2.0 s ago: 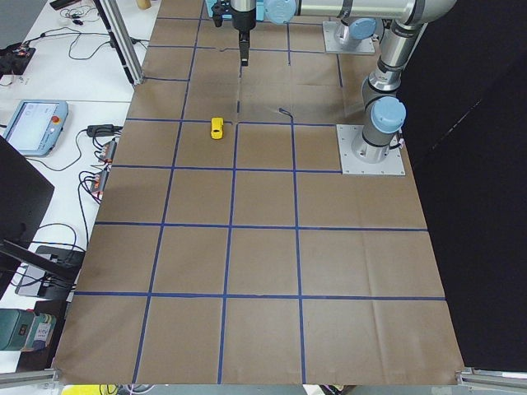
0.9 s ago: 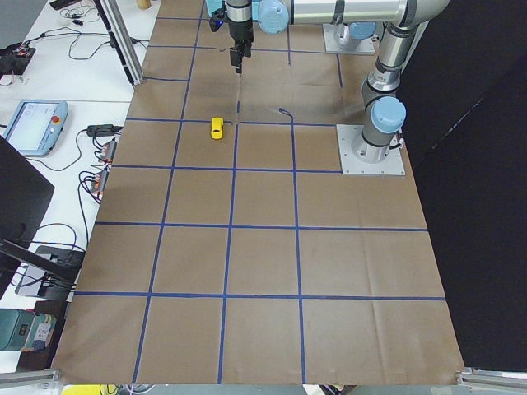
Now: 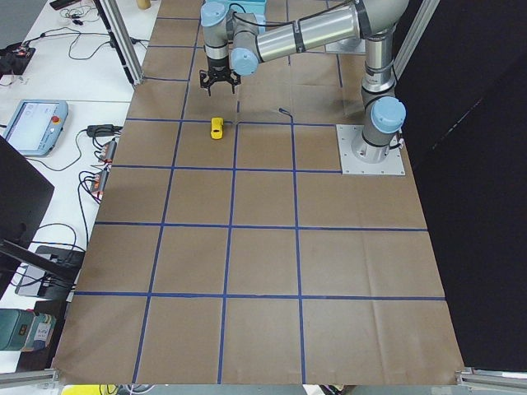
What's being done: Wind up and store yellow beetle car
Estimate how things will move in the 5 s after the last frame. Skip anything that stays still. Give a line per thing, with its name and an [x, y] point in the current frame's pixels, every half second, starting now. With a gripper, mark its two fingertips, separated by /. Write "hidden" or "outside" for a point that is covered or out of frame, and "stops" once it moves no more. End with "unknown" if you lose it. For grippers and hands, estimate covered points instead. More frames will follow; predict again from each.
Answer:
robot's left gripper: [213, 93]/[235, 90] [204, 109]/[225, 109] [204, 118]/[224, 118] [206, 125]/[226, 124] [209, 126]/[224, 126] [212, 125]/[221, 125] [212, 116]/[221, 116] [212, 119]/[221, 119] [212, 121]/[221, 121] [211, 124]/[220, 124] [211, 126]/[220, 126]

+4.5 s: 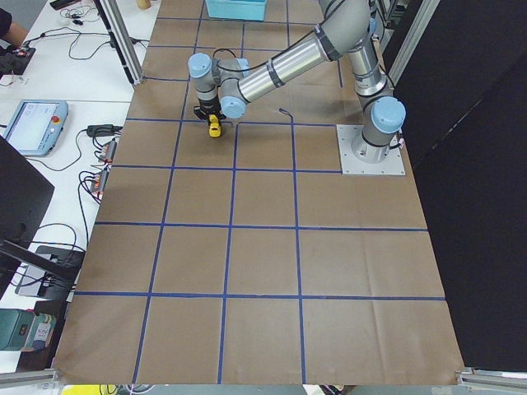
yellow beetle toy car: [214, 126] [214, 127] [214, 129] [214, 131] [214, 133] [214, 135] [214, 137] [213, 140] [213, 142] stops
robot's left gripper: [211, 124]/[220, 123] [211, 126]/[220, 126] [210, 126]/[220, 126] [211, 129]/[220, 129] [211, 131]/[221, 131] [211, 134]/[220, 133] [211, 135]/[220, 135] [210, 138]/[219, 138] [210, 139]/[219, 139] [209, 142]/[219, 142] [209, 144]/[219, 144]

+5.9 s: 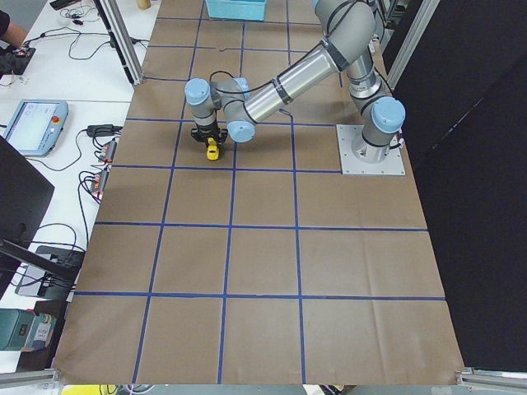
yellow beetle toy car: [212, 149] [213, 151] [213, 153] [213, 156] [213, 159] [213, 161] [213, 163] [212, 166] [212, 168] [215, 147] [217, 126]
robot's left gripper: [209, 146]/[218, 146] [211, 148]/[220, 148] [210, 150]/[220, 150] [210, 154]/[219, 154] [210, 156]/[219, 157] [209, 157]/[219, 157] [209, 161]/[219, 161] [209, 162]/[218, 162] [209, 165]/[219, 165] [209, 165]/[219, 165] [201, 153]/[223, 151]

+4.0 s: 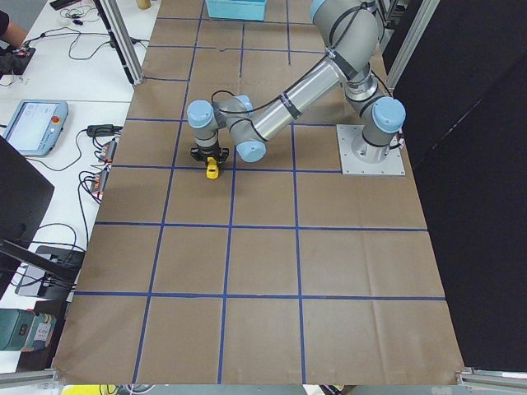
yellow beetle toy car: [212, 168] [215, 146] [217, 125] [219, 103] [220, 78] [221, 57] stops
robot's left gripper: [209, 165]/[219, 165] [208, 165]/[219, 165] [201, 152]/[223, 150] [212, 109]/[232, 100] [234, 80]/[242, 65] [252, 70]/[255, 53] [257, 69]/[258, 52] stops
robot's right gripper: outside outside outside outside outside outside [240, 3]/outside [238, 4]/outside [228, 25]/[210, 23] [227, 44]/[210, 44] [232, 50]/[215, 51]

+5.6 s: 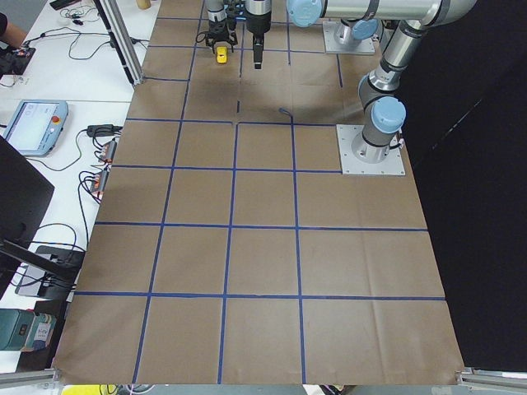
yellow beetle toy car: [221, 55] [218, 43] [214, 31] [212, 11] hidden hidden hidden hidden hidden hidden hidden
robot's right gripper: [232, 54]/[215, 54] [226, 54]/[214, 54] [220, 44]/[212, 44] [216, 11]/[209, 9] outside outside outside outside [238, 1]/outside outside outside

